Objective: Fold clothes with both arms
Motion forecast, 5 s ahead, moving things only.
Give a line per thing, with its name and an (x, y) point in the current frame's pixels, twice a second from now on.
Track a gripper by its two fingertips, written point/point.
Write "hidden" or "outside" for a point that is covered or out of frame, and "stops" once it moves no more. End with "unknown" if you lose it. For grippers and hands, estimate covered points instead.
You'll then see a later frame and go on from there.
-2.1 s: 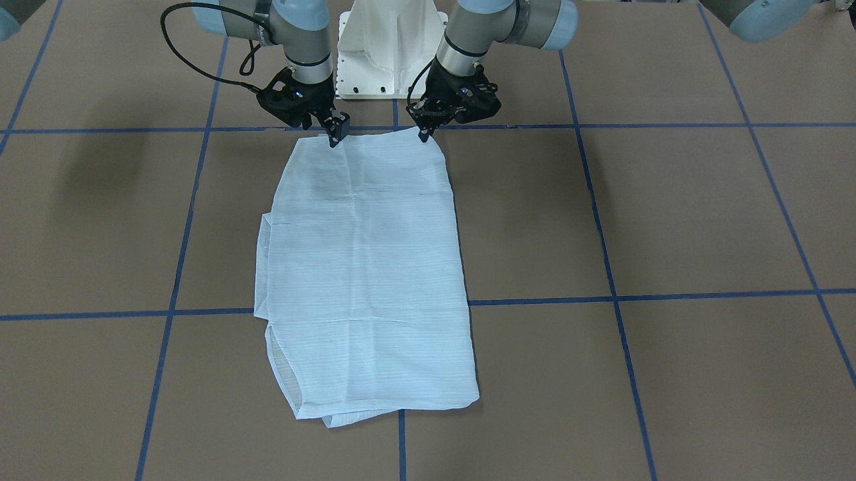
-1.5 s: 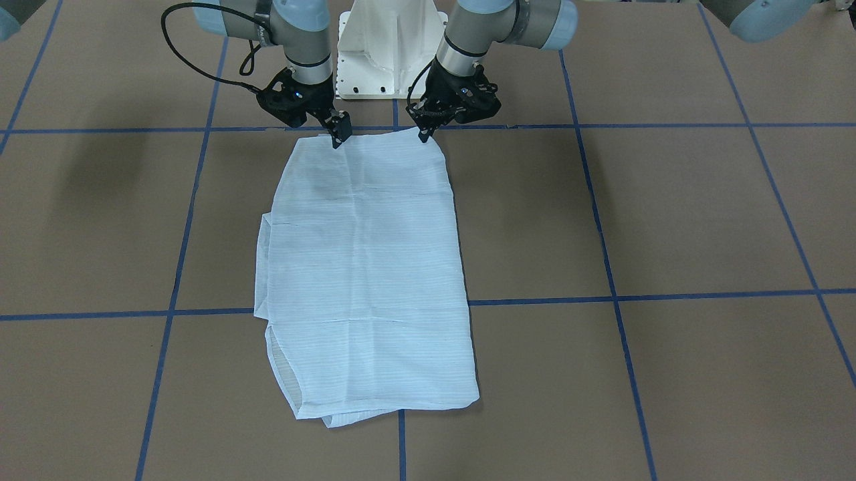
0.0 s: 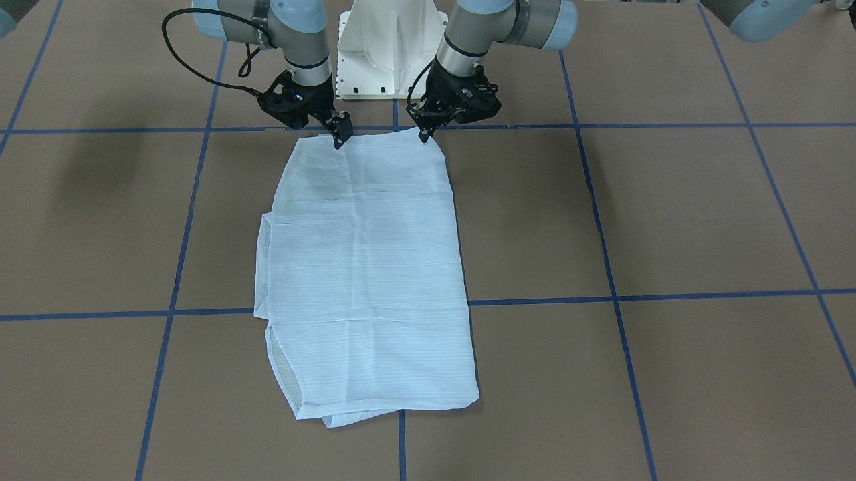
light blue garment: (365, 277) (365, 277) (365, 277) (365, 277) (365, 277) (365, 277) (365, 277) (365, 273) (366, 250) (366, 226) (376, 178)
robot's left gripper: (423, 141)/(422, 141) (423, 141)/(422, 141) (423, 141)/(422, 141) (422, 141)/(422, 141) (423, 142)/(422, 142) (423, 142)/(423, 142) (423, 142)/(423, 142) (423, 140)/(422, 140) (427, 131)/(427, 131) (434, 80)/(434, 80) (440, 23)/(439, 23)
robot's right gripper: (338, 148)/(306, 128) (338, 148)/(306, 129) (338, 148)/(306, 128) (338, 148)/(310, 131) (334, 149)/(315, 137) (328, 148)/(319, 142) (325, 145)/(324, 145) (329, 137)/(329, 137) (326, 121)/(326, 120) (331, 83)/(331, 83) (335, 39)/(335, 38)

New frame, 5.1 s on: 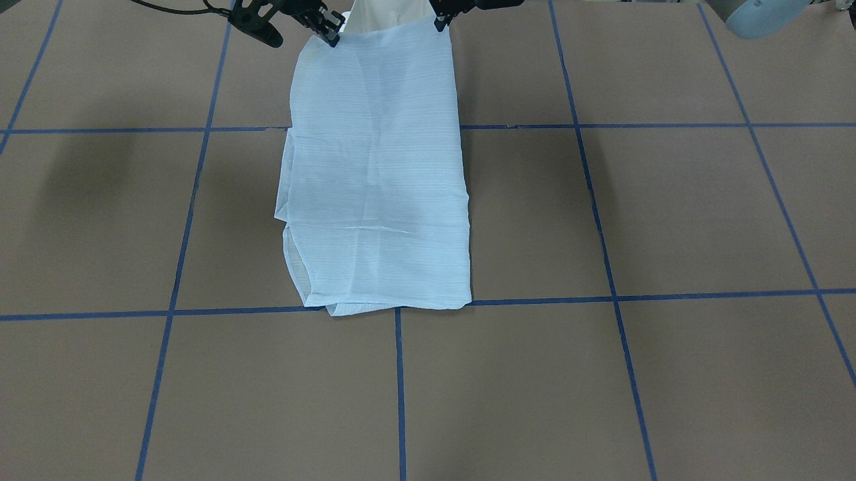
light blue garment: (377, 172) (380, 181) (382, 194) (383, 211) (384, 217) stops
robot's left gripper: (440, 19)/(440, 19) (449, 32)/(449, 32) (446, 102)/(446, 102) (450, 135)/(450, 135) (453, 212)/(453, 212) (471, 241)/(471, 241) (474, 240)/(463, 243) (498, 236)/(461, 246) (576, 258)/(532, 267) (768, 284)/(711, 285) outside
robot's right gripper: (335, 35)/(334, 35) (326, 64)/(325, 64) (318, 136)/(318, 136) (330, 185)/(330, 184) (342, 213)/(341, 213) (343, 235)/(343, 235) (356, 251)/(343, 243) (375, 252)/(335, 234) (345, 267)/(294, 262) (166, 308)/(101, 314) outside

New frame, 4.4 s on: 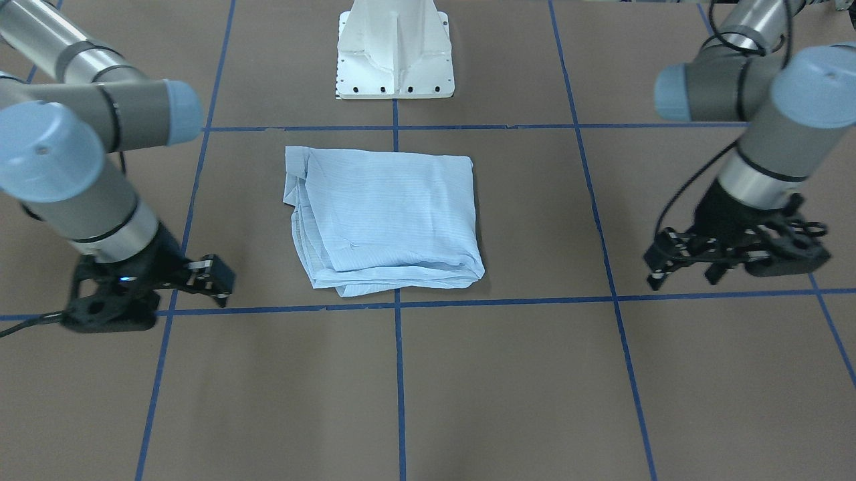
robot's left gripper: (710, 282)/(656, 286) outside outside outside outside outside outside outside outside outside outside
robot's right gripper: (223, 302)/(161, 305) outside outside outside outside outside outside outside stops

